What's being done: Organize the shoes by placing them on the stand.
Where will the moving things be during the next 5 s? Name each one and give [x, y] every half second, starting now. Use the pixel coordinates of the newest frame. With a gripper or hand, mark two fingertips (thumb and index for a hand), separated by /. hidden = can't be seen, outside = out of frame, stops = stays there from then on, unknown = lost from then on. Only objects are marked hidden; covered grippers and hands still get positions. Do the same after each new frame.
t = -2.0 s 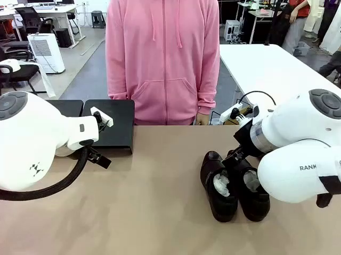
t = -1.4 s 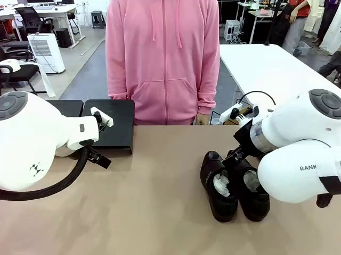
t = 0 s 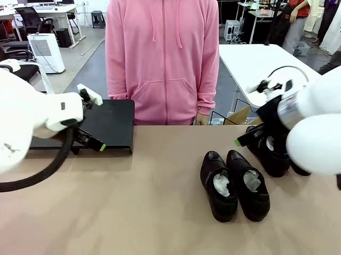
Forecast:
black leather shoe: [219, 186] [219, 186] [219, 186] [218, 186] [207, 164] [195, 131] [182, 99] [180, 79] [170, 68] [170, 66] [171, 63]
brown wooden shoe brush: hidden hidden hidden hidden hidden hidden hidden [119, 96] [154, 55] [165, 53] [166, 50]
hand on the left: outside outside outside outside outside outside outside [119, 98]/[114, 103] [155, 46]/[151, 57] [170, 44]/[165, 54] [173, 41]/[166, 51]
hand on the right: [197, 126]/[201, 131] [202, 130]/[213, 140] [208, 134]/[225, 149] [206, 173]/[233, 178] [198, 152]/[222, 161] [190, 118]/[206, 133] [183, 84]/[191, 105] [185, 65]/[180, 91] [178, 56]/[173, 79] [180, 56]/[173, 76] [182, 55]/[174, 74]
robot's left gripper: [101, 148]/[82, 135] [71, 136]/[52, 126] [57, 126]/[37, 116] stops
robot's right gripper: [258, 132]/[238, 141] [302, 119]/[284, 124] [326, 119]/[312, 121] [326, 119]/[313, 119] [326, 119]/[312, 120] [326, 119]/[313, 120] [315, 114]/[297, 117] [296, 118]/[276, 121] [294, 124]/[277, 127] [293, 127]/[280, 130] [291, 141]/[278, 144]

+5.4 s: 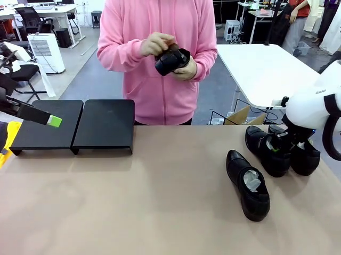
black leather shoe: [172, 61] [173, 58] [173, 56] [174, 53] [176, 66] [176, 74] [174, 79] [172, 82] [173, 83] stops
black leather shoe: [268, 151] [268, 146] [268, 141] [268, 135] [270, 110] [271, 105] [255, 118] [221, 147] [189, 180] [183, 189] [177, 198]
brown wooden shoe brush: [167, 48] [166, 47] [165, 45] [164, 44] [161, 58] [163, 67] [167, 73] [169, 73] [169, 72] [168, 75] [166, 79]
hand on the left: [174, 38]/[168, 49] [172, 37]/[166, 48] [170, 36]/[165, 46] [168, 35]/[163, 45] [163, 49]/[162, 59] [165, 58]/[167, 67] [169, 62]/[171, 71] [170, 63]/[173, 71] [172, 64]/[174, 69] [171, 67]/[172, 73] [170, 70]/[171, 77]
hand on the right: [183, 53]/[174, 72] [184, 53]/[175, 69] [185, 53]/[176, 66] [186, 53]/[177, 63] [187, 65]/[185, 73] [184, 72]/[186, 78] [182, 74]/[185, 80] [182, 73]/[187, 83] [183, 71]/[189, 85] [184, 72]/[189, 85] [185, 73]/[189, 85]
robot's right gripper: [287, 149]/[274, 151] [285, 154]/[274, 156] [282, 155]/[281, 155] [285, 138]/[284, 138] [291, 105]/[290, 105] [289, 113]/[288, 113] [282, 116]/[281, 116] [231, 150]/[229, 150] [199, 187]/[197, 187] [186, 197]/[183, 197] [191, 206]/[178, 203]

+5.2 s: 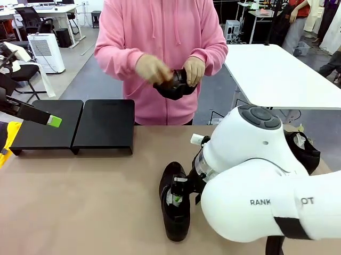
black leather shoe: [175, 84] [176, 74] [190, 66] [191, 64] [194, 67] [198, 69] [198, 68] [200, 68] [202, 68] [202, 67] [195, 68]
brown wooden shoe brush: [166, 80] [167, 69] [175, 58] [178, 56] [177, 57] [178, 59] [180, 60] [180, 63] [177, 67] [177, 65] [192, 50]
hand on the left: [170, 72]/[170, 79] [163, 59]/[162, 73] [174, 50]/[175, 56] [177, 47]/[178, 50] [180, 48]/[177, 55] [185, 50]/[179, 60] [189, 52]/[182, 62] [190, 55]/[182, 64] [186, 58]/[179, 68] [185, 56]/[178, 66] [200, 38]/[193, 49]
hand on the right: [185, 73]/[189, 85] [185, 62]/[186, 76] [199, 58]/[194, 80] [191, 57]/[181, 79] [190, 58]/[178, 81] [197, 59]/[185, 84] [205, 59]/[193, 87] [211, 60]/[198, 88] [215, 61]/[201, 87] [213, 60]/[198, 87] [210, 59]/[196, 85]
robot's left gripper: [58, 123]/[38, 114] [58, 123]/[38, 114] [58, 123]/[38, 114] [78, 132]/[58, 120] [138, 180]/[110, 168] [141, 185]/[112, 173] [184, 195]/[149, 190] [203, 194]/[171, 193] [212, 202]/[181, 202] [203, 205]/[178, 206] [195, 209]/[185, 208]
robot's right gripper: [196, 202]/[177, 197] [213, 195]/[183, 188] [207, 198]/[177, 191] [229, 166]/[201, 155] [313, 145]/[284, 125] [318, 150]/[289, 131] outside/[320, 136] outside/[310, 136] stops

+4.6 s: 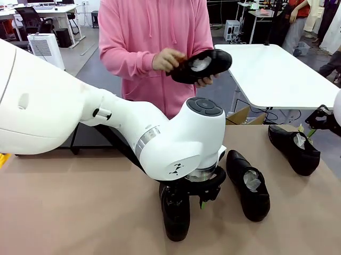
black leather shoe: [201, 66] [194, 68] [207, 68] [211, 68] [206, 68] [206, 70] [202, 76] [199, 84] [199, 107] [208, 159] [214, 182]
black leather shoe: [175, 201] [175, 201] [171, 203] [131, 192] [69, 157] [65, 129] [72, 122] [79, 116] [82, 118] stops
brown wooden shoe brush: [177, 65] [196, 47] [184, 59] [180, 63] [186, 59] [184, 60] [169, 66] [156, 72] [155, 76] [152, 82] [151, 85]
hand on the left: [185, 56]/[178, 66] [204, 34]/[197, 45] [191, 50]/[185, 60] [188, 56]/[182, 66] [193, 51]/[188, 61] [187, 53]/[184, 64] [170, 59]/[171, 70] [156, 65]/[160, 75] [154, 68]/[157, 80] [154, 74]/[152, 87] [153, 78]/[150, 90]
hand on the right: [213, 60]/[197, 87] [209, 59]/[196, 85] [213, 60]/[205, 86] [213, 56]/[204, 84] [208, 51]/[194, 79] [203, 54]/[192, 78] [199, 59]/[191, 83] [194, 67]/[194, 88] [190, 93]/[211, 101] [199, 144]/[222, 154] [204, 166]/[228, 177]
robot's left gripper: [202, 207]/[180, 207] [192, 209]/[185, 209] [191, 210]/[190, 210] [151, 200]/[149, 199] [75, 159]/[73, 159] [80, 128]/[78, 128] [89, 124]/[87, 124] [88, 120]/[87, 120] [94, 122]/[88, 121] [100, 116]/[81, 115] [103, 118]/[79, 116]

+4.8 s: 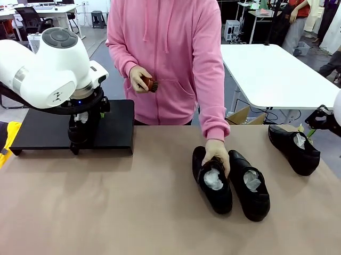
black leather shoe: [249, 185] [249, 185] [249, 185] [249, 185] [249, 185] [249, 185] [249, 185] [249, 185] [249, 180] [247, 153] [225, 119]
brown wooden shoe brush: [149, 84] [155, 86] [155, 85] [155, 84] [155, 84] [157, 84] [158, 85] [153, 87] [149, 89] stops
hand on the left: [151, 77]/[148, 89] [157, 79]/[153, 91] [156, 78]/[154, 90] [156, 77]/[155, 89] [155, 76]/[157, 89] [157, 77]/[159, 89] [159, 77]/[159, 90] [155, 80]/[153, 93] [151, 82]/[148, 95] [153, 80]/[150, 94] [151, 79]/[151, 92]
hand on the right: [202, 164]/[226, 177] [207, 169]/[231, 178] [205, 151]/[222, 157] [203, 133]/[213, 137] [199, 118]/[203, 120] [192, 116]/[194, 120] [211, 123]/[219, 126] [226, 154]/[252, 158] [230, 165]/[261, 168] [230, 138]/[250, 144] [213, 107]/[224, 120]
robot's left gripper: [102, 116]/[78, 115] [103, 117]/[79, 116] [107, 117]/[83, 115] [125, 129]/[98, 129] [113, 152]/[82, 158] [108, 152]/[77, 158] stops
robot's right gripper: outside/[311, 136] outside/[311, 136] outside/[311, 136] outside/[311, 136] outside/[311, 136] outside/[311, 130] [326, 125]/[299, 116] [326, 126]/[299, 116] [323, 125]/[297, 120] [324, 125]/[299, 119] [317, 127]/[292, 122]

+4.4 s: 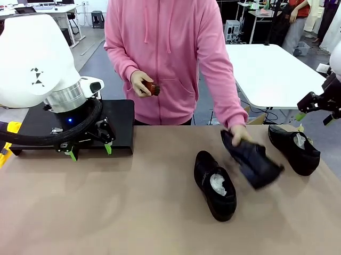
black leather shoe: [251, 160] [230, 126] [208, 92] [190, 66] [188, 67] [186, 68] [187, 70] [188, 71] [189, 69] stops
black leather shoe: [295, 150] [295, 150] [295, 150] [295, 150] [295, 150] [295, 150] [295, 150] [298, 143] [310, 116] [313, 116] [301, 101]
brown wooden shoe brush: [151, 89] [150, 87] [149, 85] [151, 82] [163, 71] [175, 60] [179, 59] [182, 58] [182, 56] stops
hand on the left: [153, 81]/[150, 95] [152, 79]/[151, 92] [150, 78]/[151, 90] [152, 74]/[154, 86] [167, 63]/[166, 74] [182, 51]/[178, 61] [184, 50]/[177, 61] [192, 49]/[185, 59] [191, 47]/[184, 57] stops
hand on the right: [234, 145]/[256, 148] [216, 113]/[229, 125] [199, 82]/[203, 101] [186, 58]/[182, 82] [190, 59]/[184, 83] [195, 60]/[185, 83] [198, 62]/[187, 84] [201, 63]/[188, 85] stops
robot's right gripper: [324, 125]/[298, 119] [321, 126]/[295, 121] [304, 136]/[281, 135] [301, 144]/[279, 144] [297, 149]/[276, 150] [292, 151]/[279, 152] [290, 154]/[287, 154] [290, 150]/[288, 150] [303, 113]/[301, 113] [303, 118]/[301, 118] [293, 105]/[291, 105]

